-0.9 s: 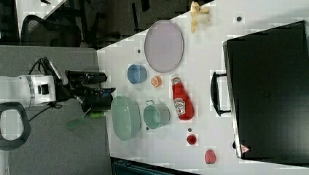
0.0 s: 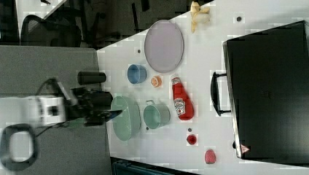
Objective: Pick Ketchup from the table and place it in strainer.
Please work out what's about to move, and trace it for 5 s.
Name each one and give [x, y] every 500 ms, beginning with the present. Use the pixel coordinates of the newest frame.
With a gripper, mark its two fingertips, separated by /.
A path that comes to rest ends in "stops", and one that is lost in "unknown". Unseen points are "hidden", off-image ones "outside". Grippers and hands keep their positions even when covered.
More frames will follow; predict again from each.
red ketchup bottle: [182, 100] [182, 100] [182, 100] [182, 100] [181, 99] [180, 98] [164, 98] [138, 99] [107, 102] [108, 113] [113, 118]
black robot gripper: [122, 111]/[111, 99] [144, 107]/[134, 101] [166, 103]/[157, 103] [181, 99]/[170, 104] [184, 100]/[174, 104] [185, 102]/[177, 103] [168, 102]/[162, 103] [143, 103]/[138, 105] [113, 108]/[109, 110] [113, 119]/[109, 120] [112, 123]/[108, 122]

